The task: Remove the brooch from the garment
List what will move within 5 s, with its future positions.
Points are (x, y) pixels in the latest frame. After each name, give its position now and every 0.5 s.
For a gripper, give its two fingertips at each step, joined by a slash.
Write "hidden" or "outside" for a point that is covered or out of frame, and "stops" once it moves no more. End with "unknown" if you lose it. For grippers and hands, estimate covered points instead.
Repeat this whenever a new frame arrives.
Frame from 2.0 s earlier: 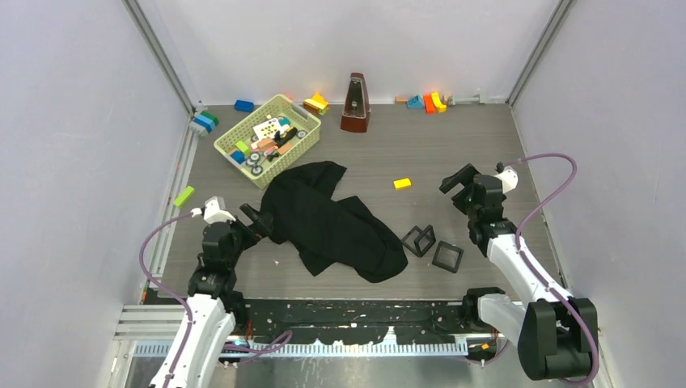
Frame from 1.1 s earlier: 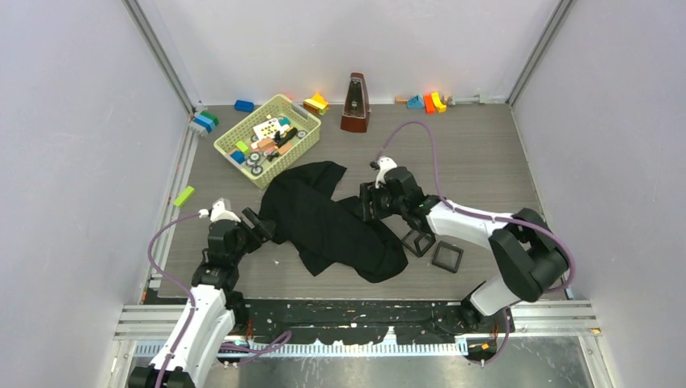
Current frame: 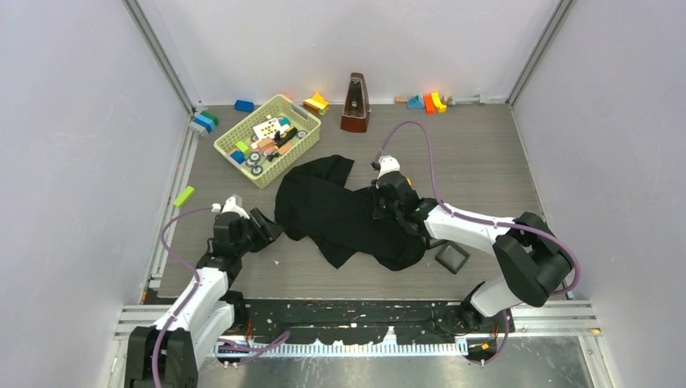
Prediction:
black floral T-shirt: (347, 214) (347, 214) (345, 209) (341, 200) (335, 202) (334, 205) (334, 206) (330, 203) (318, 194) (303, 169) (245, 197)
robot's left gripper: (270, 234)/(281, 227) (274, 231)/(284, 223) (286, 212)/(286, 211) (266, 168)/(266, 167) (254, 156)/(255, 156) (254, 169)/(255, 169) (254, 169)/(254, 168) (254, 169)/(254, 168) (236, 155)/(236, 155) (178, 141)/(179, 141) (100, 127)/(101, 126)
robot's right gripper: (371, 203)/(372, 203) (372, 205)/(372, 204) (372, 204)/(372, 204) (364, 180)/(364, 180) (351, 152)/(375, 148) (356, 232)/(372, 227) (306, 246)/(322, 239) (307, 237)/(310, 235) (320, 195)/(320, 195) (418, 98)/(418, 98) (394, 145)/(394, 145)

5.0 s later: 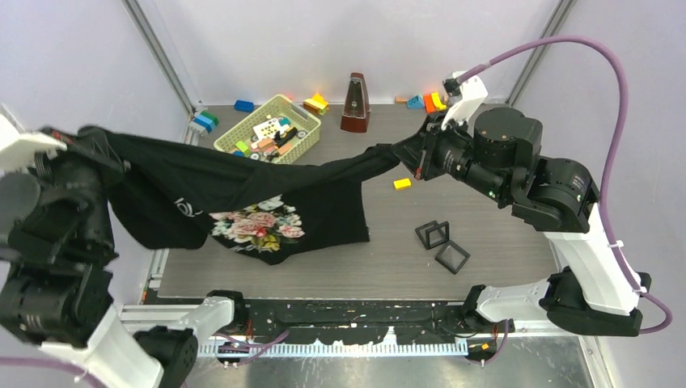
black floral T-shirt: (244, 196) (272, 215) (302, 217) (315, 218) (315, 218) (315, 218) (315, 218) (320, 213) (320, 211) (318, 212) (317, 217)
round blue brooch with white back: hidden hidden (371, 199) (371, 199) (371, 199) (371, 199) (372, 198) (369, 199) (359, 204) (353, 208) (352, 217)
robot's left gripper: (99, 124)/(100, 124) (215, 95)/(216, 94) (301, 118)/(318, 114) (271, 158)/(303, 155) (260, 236)/(289, 225) (255, 268)/(284, 251) (274, 259)/(276, 257) (262, 247)/(262, 247) (243, 242)/(244, 242) (233, 245)/(234, 244) (229, 234)/(231, 233)
robot's right gripper: (394, 145)/(394, 145) (390, 183)/(390, 183) (420, 187)/(439, 194) (366, 191)/(389, 188) (347, 193)/(366, 185) (359, 187)/(363, 185) (384, 182)/(384, 182) (411, 176)/(411, 176) (379, 178)/(396, 179) (386, 188)/(387, 188) (395, 214)/(395, 214)

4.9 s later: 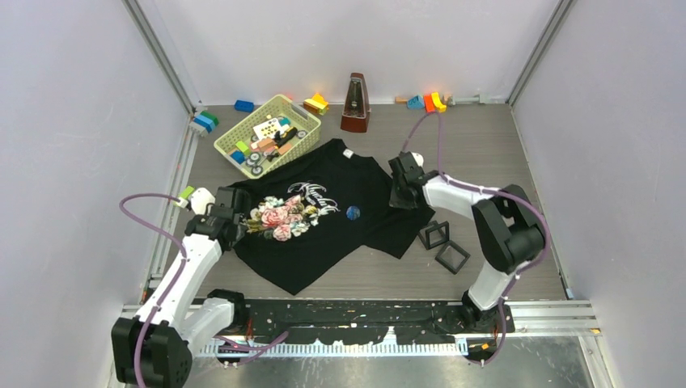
black floral T-shirt: (318, 215) (310, 226) (309, 228) (309, 228) (309, 228) (307, 231) (305, 233) stops
round blue brooch with white back: (353, 213) (349, 234) (348, 239) (348, 239) (348, 239) hidden hidden (336, 244) (332, 243) (327, 240) (325, 233)
robot's left gripper: (229, 237)/(231, 235) (220, 230)/(236, 220) (261, 206)/(292, 206) (305, 229)/(325, 234) (320, 235)/(336, 239) (327, 241)/(343, 243) (324, 239)/(339, 238) (329, 244)/(335, 243) (329, 242)/(329, 242) (325, 239)/(326, 239) (323, 235)/(324, 235)
robot's right gripper: (394, 204)/(394, 204) (378, 242)/(387, 241) (355, 204)/(376, 199) (352, 216)/(370, 212) (364, 241)/(370, 240) (352, 234)/(352, 234) (346, 241)/(347, 241) (347, 244)/(347, 244) (356, 240)/(356, 240) (352, 252)/(352, 252) (341, 250)/(354, 249)

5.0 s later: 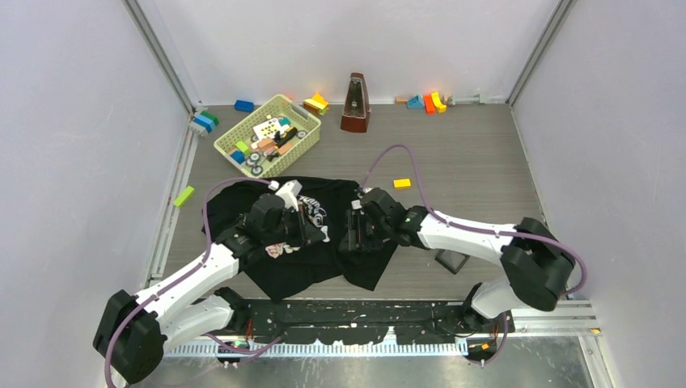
round blue brooch with white back: (325, 233) (333, 235) (333, 233) (331, 234) (329, 237) (328, 245) (328, 250) (328, 237) (331, 233) (333, 227) (332, 226)
robot's right gripper: (340, 248)/(354, 248) (328, 224)/(339, 227) (338, 226)/(350, 230) (339, 230)/(347, 234) (334, 234)/(339, 235) (332, 240)/(337, 240) (330, 245)/(335, 243) (340, 250)/(341, 250) (337, 242)/(353, 241) (338, 225)/(344, 228) (338, 224)/(341, 226)

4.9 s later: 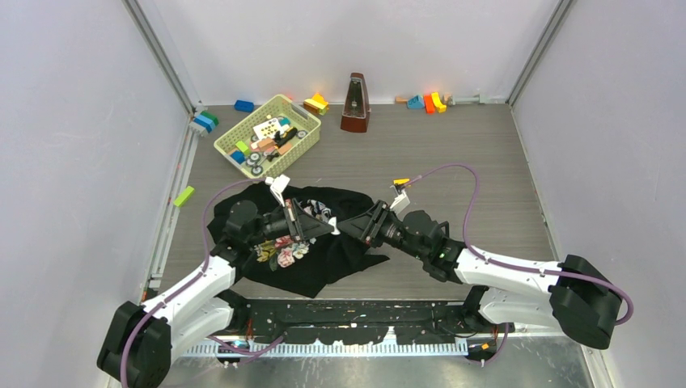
round blue brooch with white back: (333, 225) (329, 227) (328, 233) (329, 235) (328, 236) (324, 237) (320, 241) (311, 233) (324, 236) (333, 234) (333, 234)
robot's left gripper: (333, 227)/(333, 227) (330, 229)/(330, 229) (326, 232)/(327, 233) (329, 240)/(330, 241) (327, 237)/(328, 237) (321, 238)/(322, 238) (320, 241)/(321, 242) (309, 235)/(310, 235) (320, 238)/(321, 238) (329, 235)/(329, 235) (330, 236)/(330, 236)
robot's right gripper: (338, 224)/(342, 227) (334, 227)/(337, 229) (329, 231)/(333, 233) (332, 242)/(337, 243) (341, 239)/(342, 239) (334, 248)/(345, 248) (330, 245)/(330, 245) (362, 231)/(363, 231) (350, 241)/(362, 239) (340, 238)/(347, 234) (335, 236)/(339, 234)

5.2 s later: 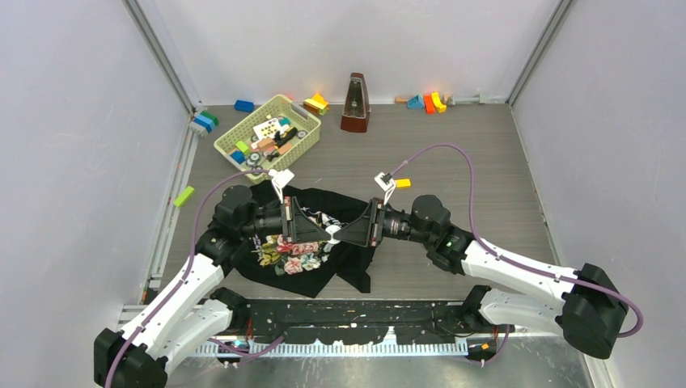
round blue brooch with white back: (332, 234) (332, 234) (332, 234) (332, 237) (346, 249) hidden hidden hidden hidden hidden hidden
open black frame display case: hidden hidden hidden hidden (433, 235) (433, 235) (433, 235) (432, 235) (422, 236) (406, 239) (398, 242)
robot's left gripper: (330, 235)/(330, 236) (330, 235)/(330, 235) (330, 234)/(330, 234) (325, 236)/(325, 236) (343, 250)/(344, 250) (300, 208)/(301, 208) (326, 210)/(327, 211) (343, 210)/(344, 211) (361, 223)/(362, 224) (384, 227)/(384, 228) (393, 231)/(393, 232)
robot's right gripper: (334, 235)/(337, 233) (333, 233)/(335, 232) (334, 231)/(335, 230) (344, 228)/(355, 228) (401, 211)/(432, 222) (432, 216)/(453, 232) (431, 220)/(443, 231) (432, 229)/(437, 234) (421, 229)/(424, 231) (408, 235)/(411, 237) (400, 239)/(404, 240)

